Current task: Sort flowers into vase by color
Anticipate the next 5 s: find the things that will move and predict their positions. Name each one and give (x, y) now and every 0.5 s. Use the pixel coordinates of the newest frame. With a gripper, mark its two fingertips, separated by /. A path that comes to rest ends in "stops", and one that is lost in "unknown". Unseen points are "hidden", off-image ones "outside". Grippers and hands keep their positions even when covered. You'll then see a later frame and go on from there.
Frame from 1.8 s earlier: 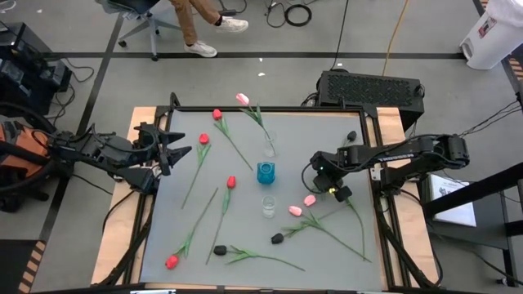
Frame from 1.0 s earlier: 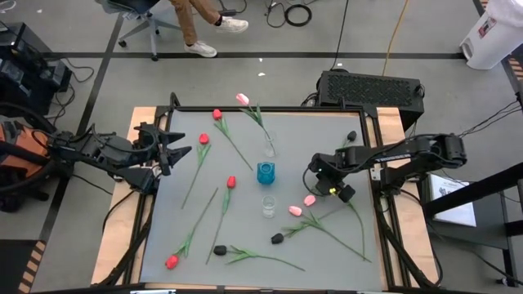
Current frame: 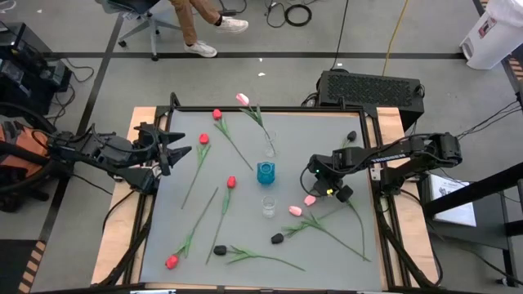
pink tulip with short stem: (329, 182) (331, 182) (331, 180) (331, 178) (331, 173) (328, 168) (319, 160) (310, 150) (312, 128) (315, 109) (313, 117)
robot's right gripper: (323, 190)/(319, 186) (325, 191)/(322, 188) (323, 189)/(323, 189) (323, 187)/(322, 187) (323, 182)/(323, 182) (319, 176)/(319, 176) (308, 167)/(308, 167) (294, 149)/(294, 149) (300, 124)/(300, 124) (313, 109)/(313, 109) (309, 117)/(309, 117)

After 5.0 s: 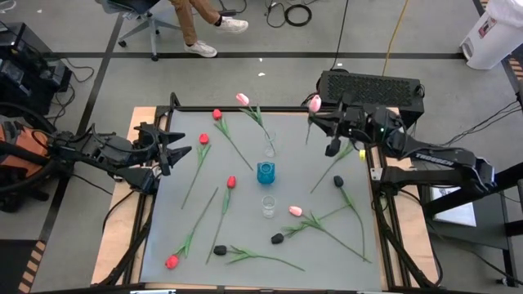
pink tulip with short stem: (313, 117) (305, 117) (294, 110) (283, 103) (276, 102) (273, 105) (272, 106) (266, 119) (261, 132) stops
robot's right gripper: (309, 117)/(309, 117) (303, 114)/(303, 114) (294, 106)/(294, 106) (282, 102)/(282, 102) (273, 100)/(273, 100) (270, 104)/(270, 104) (269, 105)/(269, 105) (269, 107)/(270, 102) (268, 111)/(270, 101) (274, 114)/(277, 104) (303, 125)/(305, 116)

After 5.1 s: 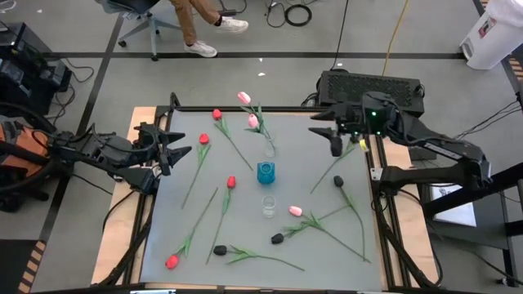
robot's right gripper: (309, 129)/(311, 119) (326, 141)/(327, 133) (331, 164)/(331, 156) (337, 182)/(338, 174) (329, 203)/(331, 194) (323, 219)/(327, 211) (326, 236)/(328, 228) (326, 241)/(329, 231) (322, 235)/(325, 225) (318, 228)/(322, 219) (318, 230)/(322, 220)

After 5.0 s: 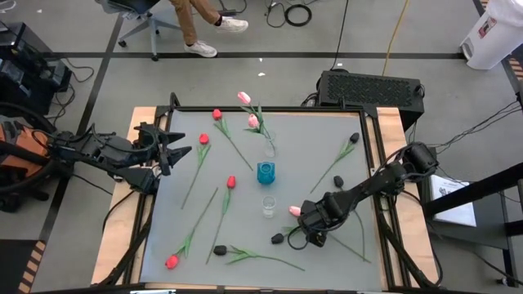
pink tulip with long stem: (324, 230) (324, 230) (324, 230) (324, 230) (324, 232) (325, 232) (325, 232) (327, 231) (328, 229) (325, 214) (316, 194)
robot's right gripper: (318, 230)/(322, 220) (321, 234)/(324, 225) (318, 236)/(322, 226) (319, 235)/(322, 226) (319, 232)/(320, 227) (320, 230)/(320, 230) (320, 230)/(320, 230) (322, 230)/(322, 230) (324, 227)/(324, 227) (323, 213)/(323, 213) (308, 193)/(308, 193)

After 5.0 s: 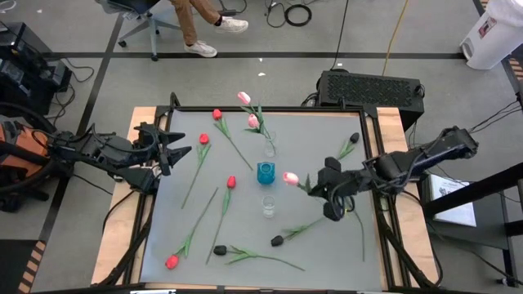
pink tulip with long stem: (316, 194) (309, 161) (301, 128) (293, 103) (288, 100) (284, 100) (281, 99) (280, 100) (278, 103) (277, 106) (277, 113)
robot's right gripper: (308, 193)/(308, 193) (291, 161)/(291, 161) (289, 124)/(289, 124) (289, 107)/(289, 107) (286, 102)/(286, 102) (280, 102)/(280, 102) (279, 101)/(279, 101) (278, 101)/(278, 101) (277, 104)/(277, 104) (276, 105)/(277, 103) (275, 110)/(278, 102)

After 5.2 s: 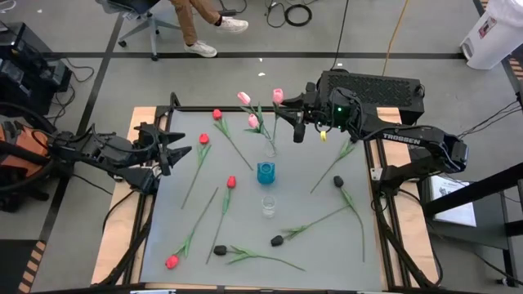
robot's right gripper: (275, 111)/(278, 102) (275, 115)/(281, 102) (277, 123)/(284, 106) (279, 124)/(285, 107) (295, 127)/(301, 109) (313, 135)/(319, 118) (330, 141)/(336, 125) stops

